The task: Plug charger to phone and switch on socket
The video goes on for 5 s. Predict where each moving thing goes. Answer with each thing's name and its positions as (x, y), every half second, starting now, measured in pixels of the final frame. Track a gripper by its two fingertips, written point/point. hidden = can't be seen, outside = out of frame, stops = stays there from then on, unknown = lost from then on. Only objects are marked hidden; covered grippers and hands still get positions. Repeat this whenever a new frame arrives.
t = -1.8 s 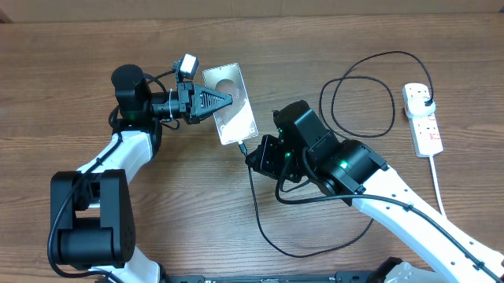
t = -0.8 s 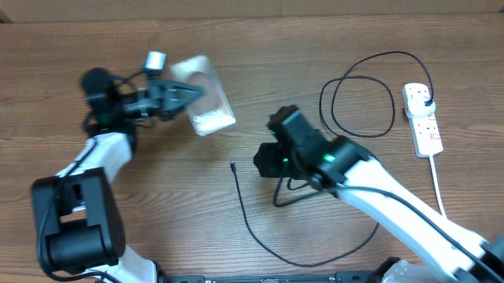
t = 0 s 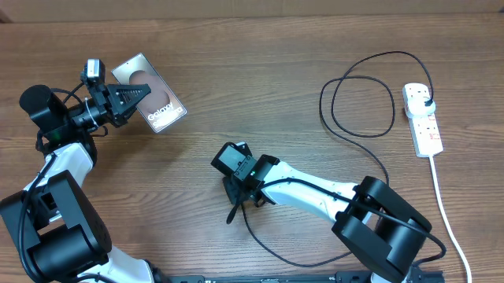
Galaxy smartphone: (149, 93) (149, 93) (164, 93) (224, 105) (225, 105) (225, 106) (225, 104) stops
black charger cable plug: (235, 168) (235, 168) (242, 152) (251, 162) (247, 155) (243, 150) (239, 150) (237, 149) (236, 148) (237, 147) (235, 144)
robot's left gripper: (149, 89)/(149, 89) (149, 89)/(149, 89) (166, 90)/(165, 89) (224, 100)/(224, 100) stops
robot's right gripper: (233, 189)/(251, 182) (240, 189)/(240, 189) (250, 173)/(250, 173) (259, 191)/(259, 191) (248, 194)/(248, 194) (249, 177)/(249, 177) (245, 177)/(245, 177) (243, 175)/(243, 175) (244, 174)/(244, 174) (246, 172)/(246, 172) (242, 165)/(245, 164)

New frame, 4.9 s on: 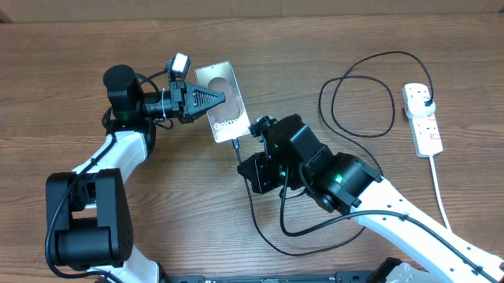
Galaxy smartphone: (223, 101) (223, 104) (224, 105) (223, 104) (223, 101) (227, 97) (259, 117) (277, 131) (267, 136) (257, 141) (258, 144)
black charger cable plug: (235, 144) (235, 146) (235, 147) (235, 147) (235, 144) (239, 141) (265, 158) (279, 171) (269, 173) (258, 176) (259, 178)
robot's left gripper: (224, 98)/(224, 98) (225, 101)/(225, 101) (225, 101)/(225, 100) (225, 101)/(225, 101) (225, 100)/(225, 100) (232, 95)/(232, 95) (290, 111)/(290, 111) (268, 128)/(268, 128) (261, 136)/(262, 135) (255, 139)/(262, 138) (252, 141)/(269, 138)
robot's right gripper: (242, 167)/(242, 167) (231, 174)/(243, 167) (239, 158)/(248, 154) (237, 159)/(240, 157) (236, 155)/(236, 155) (227, 150)/(246, 140) (337, 118)/(388, 107) (349, 117)/(400, 115) (306, 112)/(351, 111) stops

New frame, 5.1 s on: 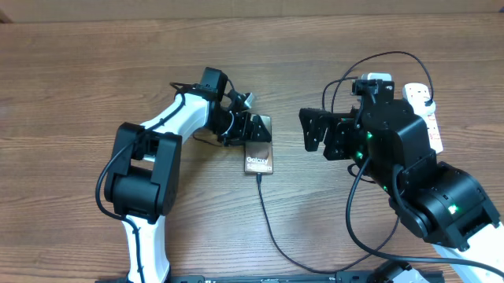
robot's left gripper: (252, 142)/(270, 139) (249, 142)/(274, 138) (245, 143)/(272, 139) (244, 143)/(271, 140) (220, 142)/(247, 134) (149, 105)/(190, 101) (88, 147)/(143, 139) (86, 147)/(141, 138) (48, 192)/(112, 176) (53, 221)/(116, 205) (67, 245)/(127, 229)
robot's right gripper: (305, 113)/(350, 113) (303, 115)/(348, 114) (298, 114)/(343, 114) (296, 108)/(341, 109) (312, 111)/(353, 124) (435, 118)/(435, 118) (466, 117)/(466, 117) (447, 121)/(447, 121) (443, 115)/(443, 115) (432, 117)/(432, 117) (431, 117)/(431, 117)

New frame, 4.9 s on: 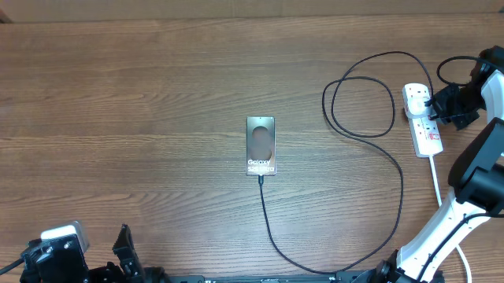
robot's left gripper: (67, 245)/(127, 229) (66, 252)/(126, 236) outside outside outside outside (69, 225)/(125, 211) (103, 167)/(148, 159) (120, 168)/(160, 161) (126, 169)/(167, 165) (126, 169)/(167, 165)
robot's right gripper: (433, 116)/(433, 116) (420, 123)/(420, 123) (480, 77)/(480, 77) outside outside outside outside outside outside outside outside

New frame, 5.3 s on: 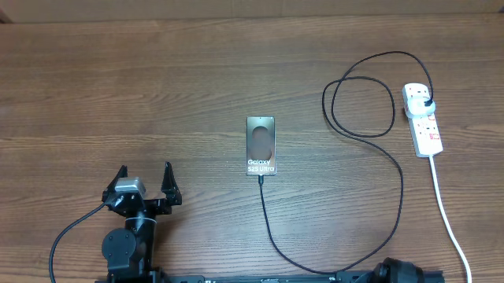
robot's right gripper: outside outside outside outside outside outside outside (414, 248)/(483, 217) (376, 157)/(416, 150) (366, 158)/(402, 156) (364, 159)/(400, 156)

